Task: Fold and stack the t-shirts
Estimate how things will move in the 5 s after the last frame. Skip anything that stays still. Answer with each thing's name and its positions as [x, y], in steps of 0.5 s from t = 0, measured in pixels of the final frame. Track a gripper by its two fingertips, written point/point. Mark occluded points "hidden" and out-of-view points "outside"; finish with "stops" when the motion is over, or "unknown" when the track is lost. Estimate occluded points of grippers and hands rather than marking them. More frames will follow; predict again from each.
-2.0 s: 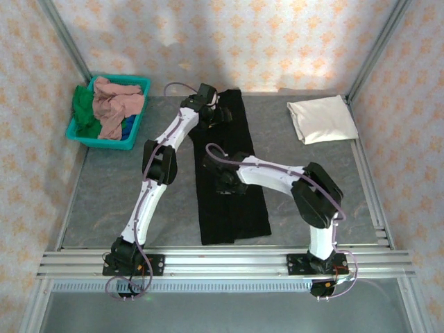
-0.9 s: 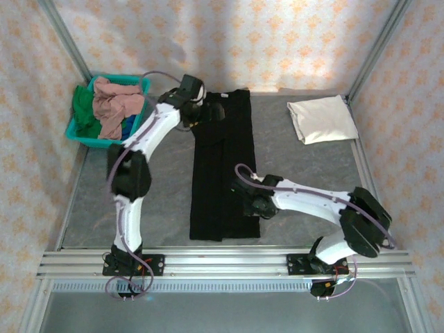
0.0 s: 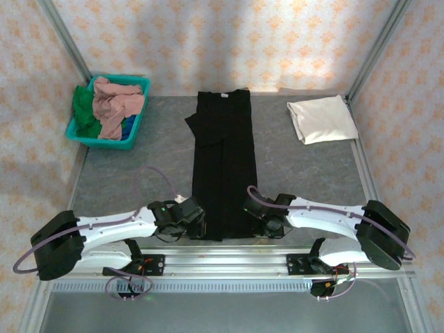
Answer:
black t-shirt: [223, 165] [223, 165] [223, 165] [224, 165] [224, 166] [224, 162] [224, 144] [225, 137] stops
robot's left gripper: [186, 229]/[201, 229] [189, 228]/[191, 228] [190, 229]/[199, 228] [190, 230]/[200, 229] [192, 231]/[196, 230] [202, 225]/[202, 225] [201, 174]/[201, 174] [204, 135]/[204, 135] [200, 142]/[200, 142] [189, 139]/[203, 133] [192, 172]/[206, 168]
robot's right gripper: [260, 235]/[262, 235] [264, 233]/[264, 233] [256, 229]/[265, 230] [256, 231]/[266, 231] [258, 231]/[264, 231] [256, 222]/[256, 222] [257, 173]/[257, 173] [249, 133]/[249, 133] [250, 137]/[250, 137] [250, 131]/[258, 133] [254, 160]/[267, 164]

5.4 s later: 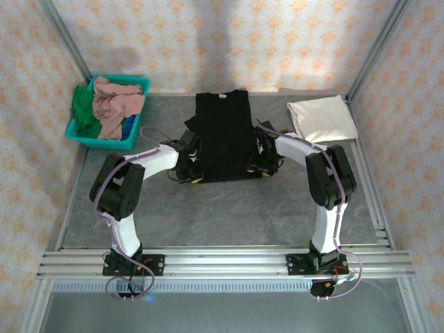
black t-shirt: [225, 137] [223, 139] [223, 139] [222, 137] [216, 141] [214, 139] [213, 136] [211, 132] [211, 132] [210, 145] [212, 158]
robot's left gripper: [199, 179]/[199, 179] [194, 183]/[205, 179] [201, 180]/[202, 180] [198, 167]/[198, 167] [191, 167]/[191, 167] [181, 143]/[181, 143] [182, 112]/[182, 112] [177, 111]/[187, 105] [189, 122]/[199, 118] [192, 122]/[205, 116] [180, 119]/[199, 113]
robot's right gripper: [251, 171]/[262, 174] [253, 179]/[262, 182] [254, 178]/[254, 178] [256, 170]/[256, 170] [253, 164]/[253, 164] [241, 132]/[241, 132] [239, 108]/[239, 108] [242, 111]/[247, 115] [232, 117]/[237, 119] [232, 155]/[234, 156] [229, 155]/[238, 156]

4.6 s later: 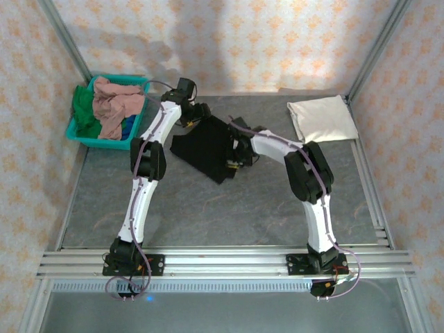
black t-shirt: [210, 148] [212, 161] [214, 165] [215, 169] [215, 169] [216, 170] [244, 148] [271, 126] [298, 103] [308, 109] [318, 115]
robot's left gripper: [191, 122]/[206, 116] [177, 127]/[197, 121] [179, 169]/[191, 166] [173, 154]/[187, 150] [176, 157]/[190, 154] [176, 158]/[189, 155] [174, 159]/[187, 156] [165, 153]/[178, 149] [162, 153]/[176, 150] stops
robot's right gripper: [230, 165]/[232, 166] [234, 144]/[244, 145] [232, 155]/[244, 157] [234, 170]/[246, 171] [231, 158]/[243, 160] [234, 161]/[242, 161] [247, 155]/[248, 155] [271, 117]/[272, 117] [302, 82]/[302, 82] [326, 82]/[326, 82] [338, 103]/[338, 103]

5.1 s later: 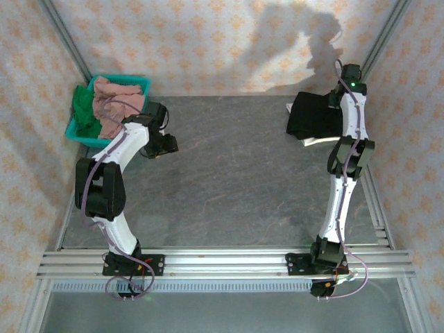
robot's right gripper: [339, 105]/[340, 105] [339, 108]/[354, 111] [332, 122]/[343, 132] [337, 128]/[344, 141] [334, 130]/[341, 145] [338, 136]/[341, 142] [341, 125]/[346, 137] [336, 134]/[340, 142] [341, 135]/[341, 135] [349, 119]/[350, 119] [352, 133]/[360, 140]

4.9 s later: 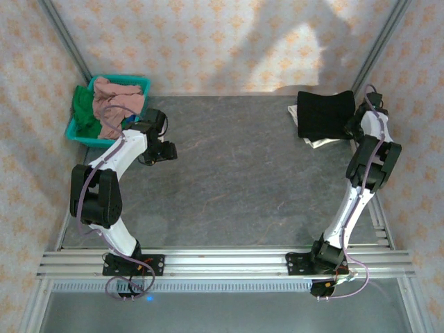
black t-shirt: [326, 116] [326, 116] [326, 117] [327, 119] [327, 121] [327, 121] [327, 121] [327, 122] [325, 123] [323, 126] [319, 129]
folded white t-shirt: [325, 120] [325, 120] [325, 121] [324, 122] [324, 124] [324, 124] [324, 124] [324, 124] [323, 126] [322, 127] [321, 130]
robot's left gripper: [157, 160]/[171, 157] [157, 160]/[172, 157] [158, 161]/[173, 158] [158, 162]/[173, 159] [158, 161]/[173, 159] [160, 163]/[174, 161] [221, 151]/[233, 150] [253, 140]/[261, 135] [276, 136]/[281, 132] [284, 133]/[285, 132] [286, 134]/[286, 134]
robot's right gripper: [350, 133]/[357, 139] [307, 120]/[322, 123] [300, 129]/[313, 127] [306, 131]/[308, 131] [312, 128]/[312, 128] [300, 124]/[310, 122] [290, 115]/[301, 113] [299, 115]/[300, 115] [298, 115]/[298, 115] [295, 122]/[295, 122] [294, 133]/[294, 133]

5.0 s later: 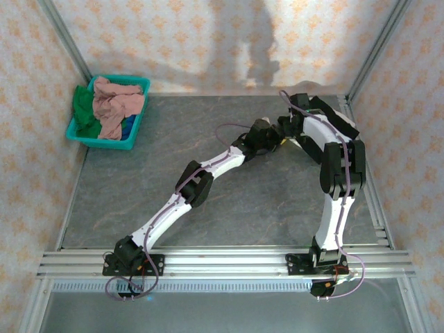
black t-shirt: [319, 129] [318, 129] [316, 129] [307, 126] [307, 114] [310, 115] [315, 117] [321, 119] stops
folded white t-shirt: [321, 130] [321, 130] [319, 130] [315, 128] [316, 117] [318, 118] [321, 120] [327, 121] stops
robot's left gripper: [286, 134]/[286, 134] [271, 143]/[272, 141] [228, 134]/[234, 128] [208, 136]/[217, 130] [199, 140]/[209, 135] [181, 138]/[197, 130] [147, 148]/[168, 136] [126, 159]/[149, 149] [122, 173]/[147, 169] [132, 160]/[156, 157] [135, 156]/[159, 154]
robot's right gripper: [294, 133]/[294, 133] [296, 133]/[305, 134] [326, 140]/[340, 152] [294, 143]/[298, 153] [291, 121]/[290, 135] [301, 90]/[311, 103] [319, 118]/[330, 125] [324, 113]/[342, 125] [300, 146]/[323, 153] [305, 155]/[328, 162] [306, 152]/[329, 161]

